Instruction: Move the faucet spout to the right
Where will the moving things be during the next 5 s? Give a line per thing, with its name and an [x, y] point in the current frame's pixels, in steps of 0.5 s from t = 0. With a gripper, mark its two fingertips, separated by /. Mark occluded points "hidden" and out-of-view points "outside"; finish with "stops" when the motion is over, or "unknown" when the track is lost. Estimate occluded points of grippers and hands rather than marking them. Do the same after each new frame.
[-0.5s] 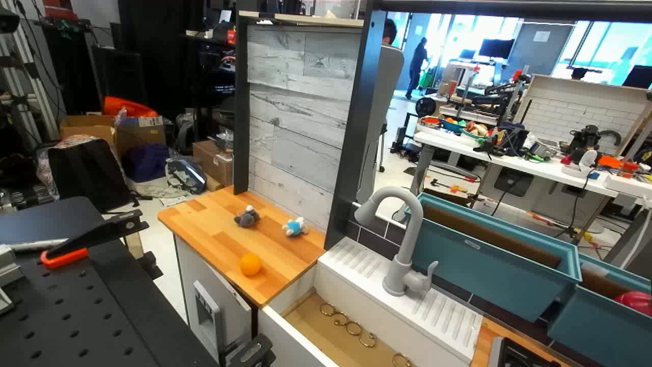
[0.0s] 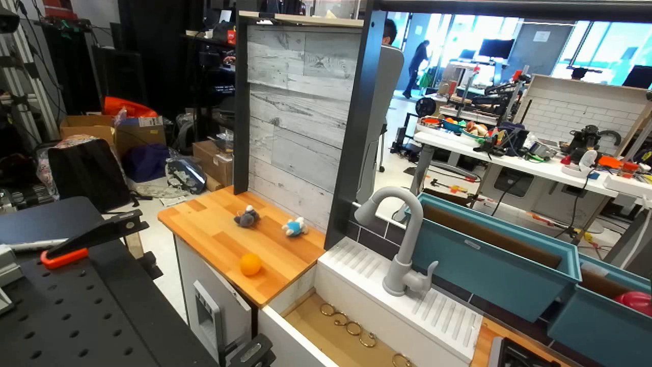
gripper: outside outside [222, 24]/[187, 3] [313, 153]/[273, 132] [349, 204]/[311, 184] [369, 212]/[337, 192] [377, 231]/[348, 208] [389, 221]/[359, 200] [394, 230]/[366, 208] [392, 234]/[365, 211] [388, 247]/[367, 220]

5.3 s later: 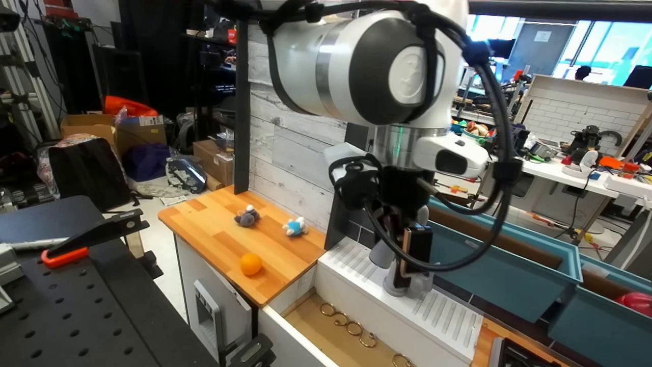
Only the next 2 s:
gray faucet spout: [405, 236] hidden hidden hidden [421, 240]
gripper: [399, 285]/[378, 249] [436, 356]/[406, 298] outside/[348, 310] [363, 310]/[316, 281] [330, 276]/[289, 257]

